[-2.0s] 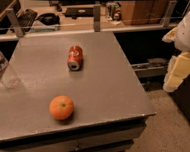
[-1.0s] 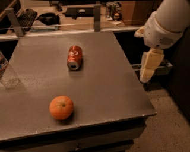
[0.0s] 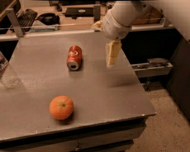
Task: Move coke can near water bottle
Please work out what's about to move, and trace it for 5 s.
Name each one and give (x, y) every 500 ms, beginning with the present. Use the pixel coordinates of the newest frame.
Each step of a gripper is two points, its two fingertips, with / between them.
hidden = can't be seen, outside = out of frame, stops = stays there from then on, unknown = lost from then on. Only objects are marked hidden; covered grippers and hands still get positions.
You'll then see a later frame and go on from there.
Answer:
red coke can: (74, 58) (75, 58) (75, 58) (74, 58) (74, 58) (74, 58) (74, 58) (75, 55) (75, 51) (70, 51) (56, 51)
robot gripper: (92, 28)/(110, 67) (84, 23)/(106, 61) (77, 19)/(102, 56) (66, 25)/(96, 54) (59, 37)/(93, 57) (60, 46)/(91, 59) (66, 56)/(84, 61) (67, 53)/(84, 58) (68, 49)/(85, 55) (63, 49)/(79, 55) (48, 49)/(65, 54)

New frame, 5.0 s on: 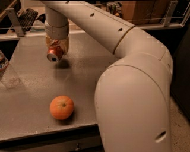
red coke can: (56, 51) (50, 54) (45, 55) (40, 56) (34, 57) (31, 61) (29, 64) stops
robot gripper: (48, 49)/(65, 54) (42, 52)/(60, 57) (37, 53)/(55, 58) (33, 53)/(50, 59) (26, 54)/(44, 61) (23, 58)/(42, 65) (21, 60)/(40, 67) (19, 57)/(43, 67) (18, 51)/(53, 65) (20, 45)/(62, 62) (28, 36)/(69, 60)

